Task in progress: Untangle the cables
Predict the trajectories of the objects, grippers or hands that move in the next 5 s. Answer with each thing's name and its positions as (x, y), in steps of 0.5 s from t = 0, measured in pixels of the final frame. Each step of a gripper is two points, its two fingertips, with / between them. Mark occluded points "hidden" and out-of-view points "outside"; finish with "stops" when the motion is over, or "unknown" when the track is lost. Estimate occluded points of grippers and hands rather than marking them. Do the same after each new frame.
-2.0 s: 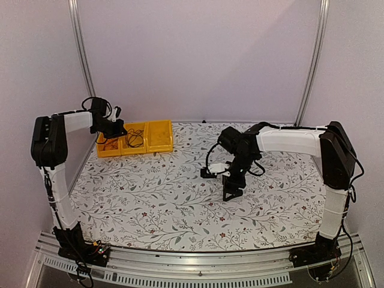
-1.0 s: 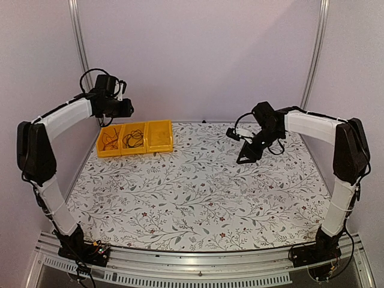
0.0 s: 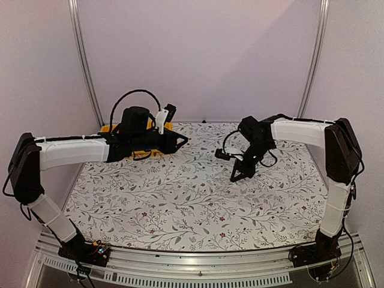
short white cable: (223, 182) (210, 129) (214, 89) (219, 50) (214, 59) (200, 87) (179, 106) (165, 119) (156, 131) (157, 132) (158, 137)
robot's left gripper: (179, 137)/(188, 140) (211, 133)/(217, 141) (222, 163)/(222, 163) (216, 178)/(216, 178) (203, 160)/(208, 165) (176, 154)/(184, 157) (140, 149)/(148, 149) (116, 158)/(124, 156) (119, 158)/(128, 157) (114, 155)/(123, 154) (113, 155)/(122, 154)
robot's right gripper: (233, 180)/(233, 180) (215, 127)/(215, 127) (211, 84)/(212, 83) (235, 16)/(236, 16) (228, 46)/(228, 46) (209, 70)/(210, 70) (185, 91)/(185, 91) (168, 107)/(168, 106) (160, 127)/(160, 127) (161, 127)/(164, 124) (163, 146)/(168, 135)

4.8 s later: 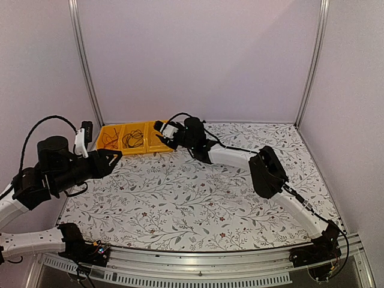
long white cable: (230, 191) (230, 191) (230, 191) (230, 191) (230, 191) (230, 191) (229, 189) (225, 161) (224, 138) (218, 88) (206, 78)
robot's left gripper: (114, 156)/(122, 154) (133, 160)/(143, 161) (199, 178)/(207, 183) (213, 193)/(219, 196) (214, 191)/(214, 191) (211, 191)/(216, 192) (220, 190)/(220, 191) (217, 138)/(217, 138) (220, 108)/(220, 108) (215, 55)/(215, 55) outside
robot's right gripper: (158, 135)/(164, 125) (172, 119)/(179, 105) (232, 169)/(236, 159) (239, 165)/(243, 154) (239, 165)/(242, 154) (238, 164)/(241, 153) (238, 164)/(241, 152) (234, 164)/(236, 142) (217, 167)/(216, 148) (211, 164)/(211, 162) (223, 168)/(224, 167)

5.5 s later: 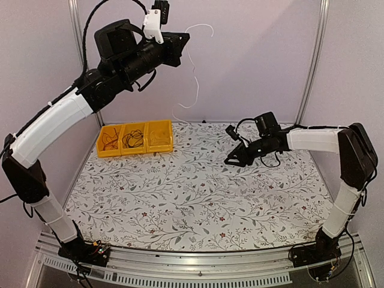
long white cable: (193, 74) (185, 86) (173, 92) (162, 99) (160, 118) (160, 131) (160, 139) (159, 140) hidden (159, 140) (159, 140)
robot's left gripper: (186, 36)/(186, 36) (167, 56)/(167, 56) (152, 57)/(152, 57) (150, 68)/(150, 68) (152, 93)/(152, 93) (152, 116)/(152, 116) (156, 137)/(156, 137) (148, 129)/(155, 128) (175, 130)/(181, 132) (178, 167)/(183, 167) (172, 161)/(177, 161)
robot's right gripper: (225, 162)/(229, 158) (232, 153)/(237, 145) (235, 156)/(240, 146) (240, 163)/(244, 153) (241, 166)/(246, 157) (243, 170)/(247, 160) (243, 171)/(248, 161) (243, 171)/(248, 161) (237, 174)/(240, 166) (225, 172)/(228, 166) (221, 179)/(222, 171)

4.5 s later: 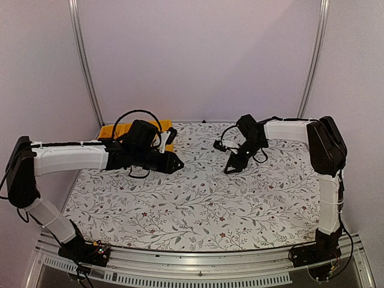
long white cable: (223, 179) (223, 179) (223, 179) (212, 164) (208, 150) (209, 111) (225, 101) (211, 104) (213, 110) (213, 111) (210, 114)
robot's left gripper: (178, 165)/(183, 166) (171, 161)/(177, 162) (170, 158)/(175, 159) (188, 152)/(197, 155) (215, 147)/(218, 149) (207, 175)/(207, 176) (191, 168)/(197, 171) (194, 124)/(205, 127) (210, 134)/(219, 137) (200, 139)/(211, 140) (192, 130)/(203, 131)
robot's right gripper: (225, 173)/(228, 166) (221, 179)/(222, 170) (215, 178)/(215, 178) (212, 133)/(212, 133) (211, 115)/(212, 115) (218, 66)/(218, 66) (226, 52)/(226, 52) (222, 64)/(222, 64) (219, 68)/(219, 68) stops

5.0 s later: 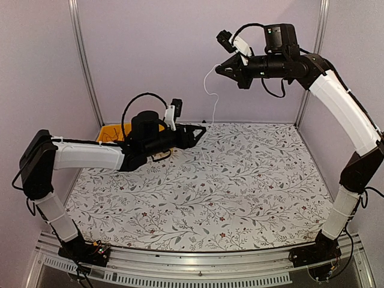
long white cable: (209, 114) (213, 114) (217, 106) (210, 101) (204, 108) (203, 106) (197, 100) (197, 98) (178, 106) (167, 123) (160, 125)
robot's left gripper: (194, 129)/(205, 130) (214, 134)/(219, 136) (211, 125)/(211, 125) (197, 88)/(197, 88) (200, 87)/(200, 87) (202, 84)/(202, 84) (168, 78)/(168, 78) (171, 76)/(171, 76) (164, 92)/(164, 92) (157, 111)/(157, 111) (150, 113)/(150, 113)
robot's right gripper: (217, 71)/(218, 70) (217, 71)/(217, 71) (226, 78)/(233, 71) (227, 132)/(228, 124) (218, 130)/(219, 118) (213, 125)/(213, 125) (245, 111)/(245, 111) (241, 113)/(241, 113) (193, 116)/(193, 116) (174, 133)/(174, 132) (160, 134)/(166, 127)

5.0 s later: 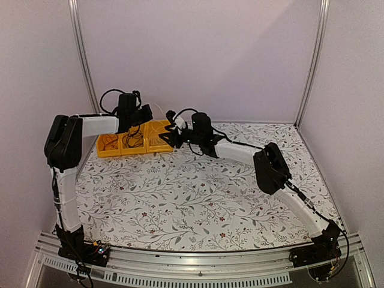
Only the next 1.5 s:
long white cable: (159, 125) (160, 128) (160, 135) (160, 135)
robot's left gripper: (150, 113)/(150, 113) (154, 119)/(154, 119) (153, 128)/(161, 126) (133, 99)/(154, 96)
robot's right gripper: (161, 136)/(167, 129) (183, 130)/(189, 121) (215, 136)/(221, 122) (250, 106)/(266, 99)

